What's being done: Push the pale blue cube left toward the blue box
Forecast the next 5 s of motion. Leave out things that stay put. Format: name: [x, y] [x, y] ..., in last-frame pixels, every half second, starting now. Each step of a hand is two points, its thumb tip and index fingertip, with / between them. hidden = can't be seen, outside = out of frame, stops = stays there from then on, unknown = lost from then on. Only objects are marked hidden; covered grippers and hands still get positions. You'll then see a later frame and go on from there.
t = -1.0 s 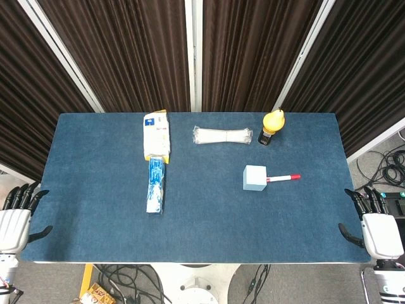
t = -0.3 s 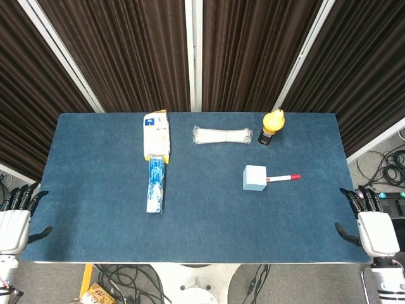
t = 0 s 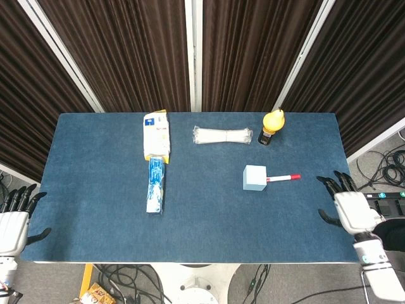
pale blue cube: [254, 178] [254, 178] [254, 178] [254, 178] [254, 178] [254, 178] [238, 179] [214, 183] [204, 185] [190, 186] [179, 187]
white marker with red cap: [282, 178] [282, 178] [282, 178] [282, 178] [282, 178] [286, 177] [268, 177] [244, 179] [242, 182] [220, 184] [215, 186]
left robot hand: [51, 229]/[46, 193] [47, 230]/[42, 194] [44, 232]/[39, 196] [44, 232]/[38, 197] [43, 233]/[38, 197] [44, 233]/[39, 197] [43, 233]/[38, 197] [42, 235]/[36, 199] [45, 232]/[40, 197] [45, 234]/[39, 199] [43, 236]/[37, 201]
right robot hand: [319, 210]/[317, 177] [295, 187]/[290, 168] [286, 183]/[282, 169] [285, 183]/[282, 171] [284, 182]/[282, 173] [289, 181]/[287, 172] [271, 182]/[268, 172] [247, 183]/[244, 174] [245, 186]/[242, 177] [223, 187]/[220, 179] [220, 188]/[215, 180]

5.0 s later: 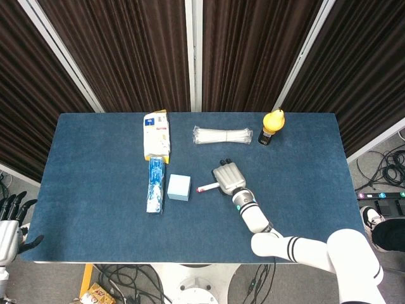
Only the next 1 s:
white marker with red cap: [215, 186] [255, 185] [269, 182]
right robot hand: [220, 188]/[215, 180] [260, 189]/[255, 179] [288, 191]/[282, 169]

